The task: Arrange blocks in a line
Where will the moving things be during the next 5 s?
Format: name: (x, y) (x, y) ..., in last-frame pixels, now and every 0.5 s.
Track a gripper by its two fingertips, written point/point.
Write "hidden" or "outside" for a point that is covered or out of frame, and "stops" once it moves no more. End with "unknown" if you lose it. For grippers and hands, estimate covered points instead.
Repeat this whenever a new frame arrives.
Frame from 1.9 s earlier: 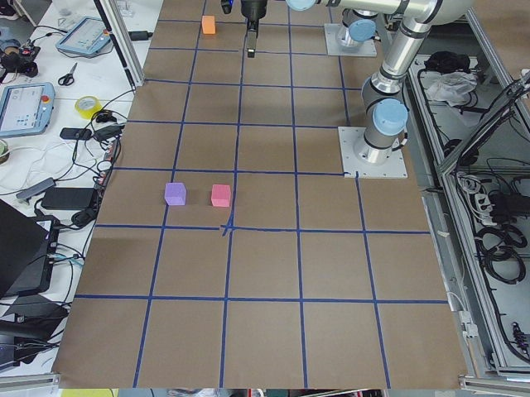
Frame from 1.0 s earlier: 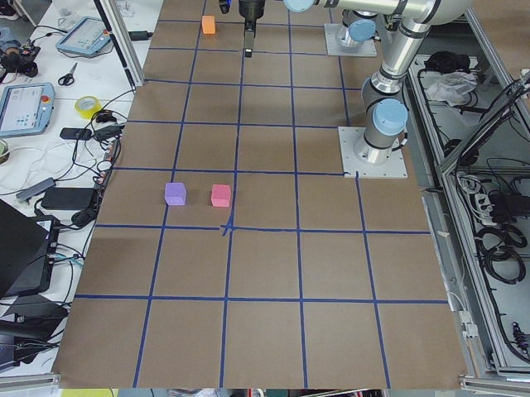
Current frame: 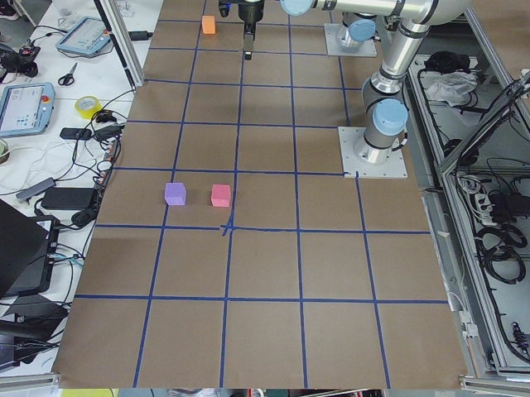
robot's right gripper: outside outside outside outside outside (222, 4)/outside (218, 16)/(217, 5) (215, 25)/(215, 15) (213, 29)/(213, 19) (210, 30)/(210, 22) (207, 26)/(207, 20)

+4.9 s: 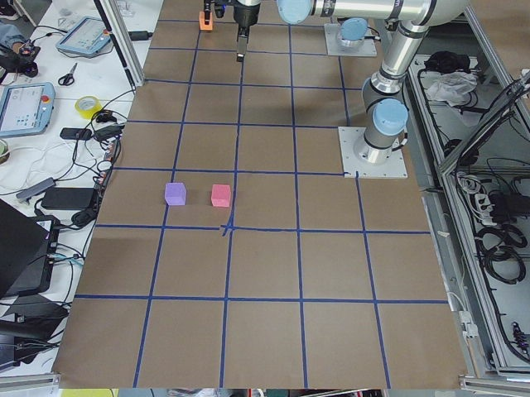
orange block: (205, 21) (207, 36) (208, 51) (209, 64) (210, 75) (210, 82) stops
robot's left gripper: (239, 62)/(241, 46) (239, 63)/(241, 47) (239, 63)/(241, 47) (239, 63)/(241, 47) (239, 63)/(240, 47) (239, 63)/(241, 47) (239, 63)/(241, 47) (241, 64)/(243, 48) (238, 65)/(240, 48) (219, 73)/(221, 56) (202, 78)/(207, 61)
robot's right gripper: (208, 27)/(208, 21) (205, 31)/(206, 24) (208, 54)/(210, 47) (210, 75)/(212, 68) (211, 86)/(213, 79) (211, 88)/(213, 80) (209, 88)/(212, 78) (208, 70)/(212, 58) (215, 21)/(218, 10) outside outside

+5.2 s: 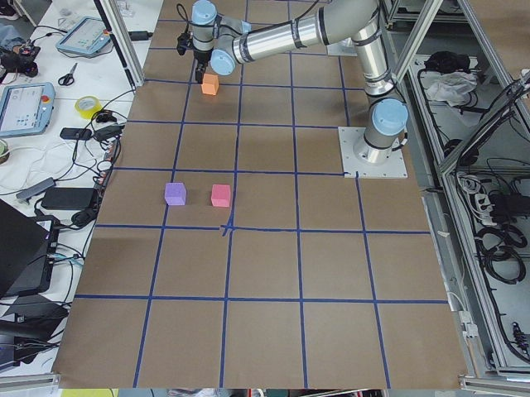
orange block: (210, 84) (210, 84) (210, 84) (207, 83) (203, 81) (198, 115) (193, 153) (190, 178) (191, 184) (192, 191) (194, 194)
robot's left gripper: (201, 82)/(205, 66) (200, 86)/(205, 70) (204, 91)/(209, 76) (206, 92)/(210, 79) (201, 85)/(204, 77) (187, 115)/(187, 105) (185, 164)/(186, 152) (185, 187)/(187, 174) (187, 193)/(188, 180) (188, 197)/(190, 185) (191, 199)/(193, 187)

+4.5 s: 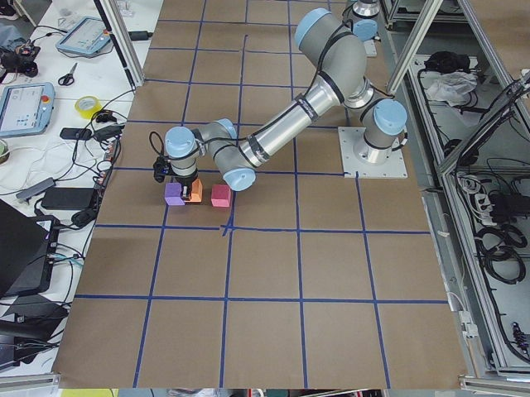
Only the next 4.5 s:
robot's left gripper: (189, 197)/(190, 185) (192, 199)/(193, 187) (192, 201)/(194, 188) (194, 207)/(195, 194) (194, 207)/(195, 194) (196, 203)/(196, 191) (196, 203)/(197, 191) (195, 204)/(196, 183) (203, 181)/(204, 159) (213, 124)/(216, 104)

